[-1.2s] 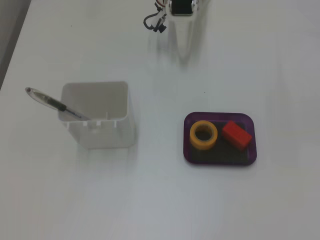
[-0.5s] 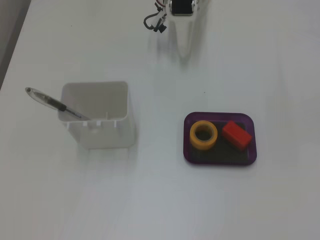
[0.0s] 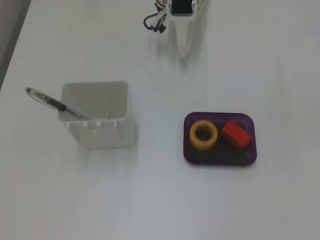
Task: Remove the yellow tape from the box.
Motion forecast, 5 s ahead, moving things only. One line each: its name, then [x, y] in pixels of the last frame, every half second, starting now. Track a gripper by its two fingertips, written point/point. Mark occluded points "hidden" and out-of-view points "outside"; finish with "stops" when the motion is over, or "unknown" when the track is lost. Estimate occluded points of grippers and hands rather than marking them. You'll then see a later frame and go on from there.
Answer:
yellow tape roll: [203, 135] [203, 135] [203, 135] [203, 135] [203, 135] [204, 132] [200, 127] [196, 121] [195, 99] [195, 77] [189, 80]
purple tray: [220, 139] [220, 139] [220, 139] [220, 139] [220, 139] [221, 140] [218, 141] [211, 145] [205, 149] stops
red block: [237, 136] [237, 136] [237, 136] [237, 136] [237, 136] [238, 136] [235, 137] [225, 143] [212, 151] stops
gripper: [184, 51]/[183, 52] [185, 34]/[185, 34] [192, 52]/[194, 61] [200, 83]/[204, 94] [201, 105]/[206, 118] [202, 115]/[204, 122] [201, 115]/[201, 116] [194, 110]/[194, 111] [195, 98]/[195, 98] [194, 63]/[194, 63] [190, 68]/[190, 68]

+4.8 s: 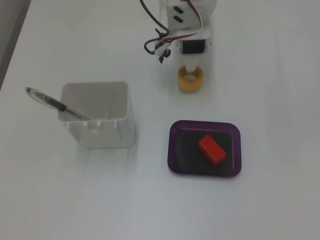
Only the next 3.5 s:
gripper: [191, 66]/[191, 66] [190, 67]/[190, 72] [176, 36]/[177, 42] [177, 37]/[178, 40] [177, 50]/[178, 54] [178, 50]/[178, 50] stops

